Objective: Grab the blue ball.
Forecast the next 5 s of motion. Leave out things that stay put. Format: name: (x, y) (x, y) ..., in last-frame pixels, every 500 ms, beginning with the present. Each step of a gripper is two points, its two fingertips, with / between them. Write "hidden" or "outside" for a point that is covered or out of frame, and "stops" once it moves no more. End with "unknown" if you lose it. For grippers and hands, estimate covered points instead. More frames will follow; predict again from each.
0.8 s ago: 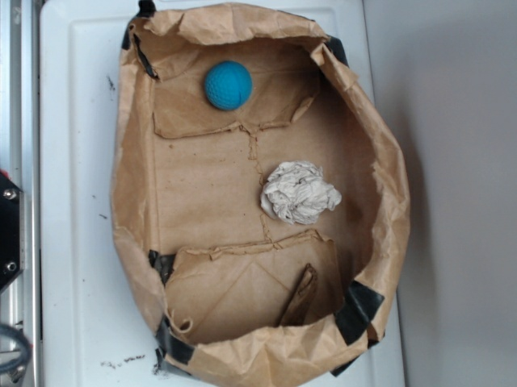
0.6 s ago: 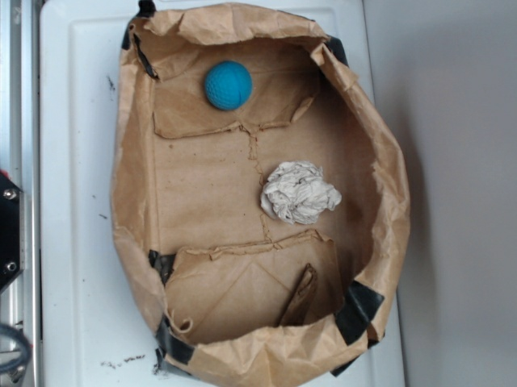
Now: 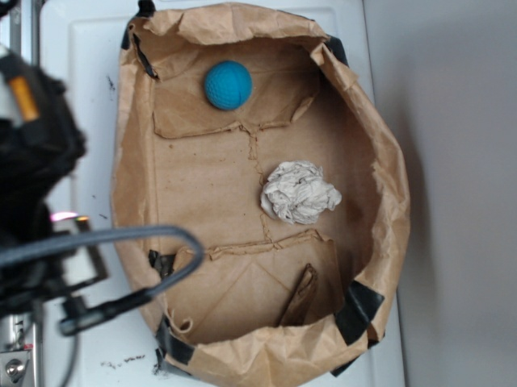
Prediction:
black robot gripper: (24, 165)/(81, 262) (133, 135)/(229, 211) (158, 102)/(273, 169) (169, 100)/(276, 163) (186, 81)/(285, 130) (187, 69)/(282, 105) (190, 86)/(287, 112) (193, 101)/(290, 123) (194, 112)/(288, 132) (199, 108)/(290, 126) (210, 101)/(297, 119)

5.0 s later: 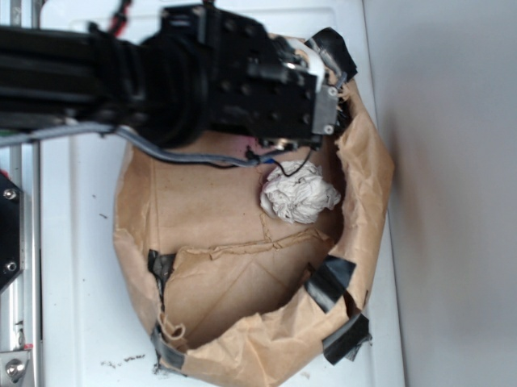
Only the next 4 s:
blue ball: hidden hidden hidden hidden hidden hidden hidden (225, 122) (232, 138)
black robot gripper: (210, 101)/(297, 119) (202, 109)/(294, 128) (187, 114)/(283, 135) (166, 112)/(261, 134) (185, 96)/(267, 122) (206, 84)/(270, 115) (208, 93)/(249, 123) (211, 96)/(238, 144) (226, 109)/(237, 170)

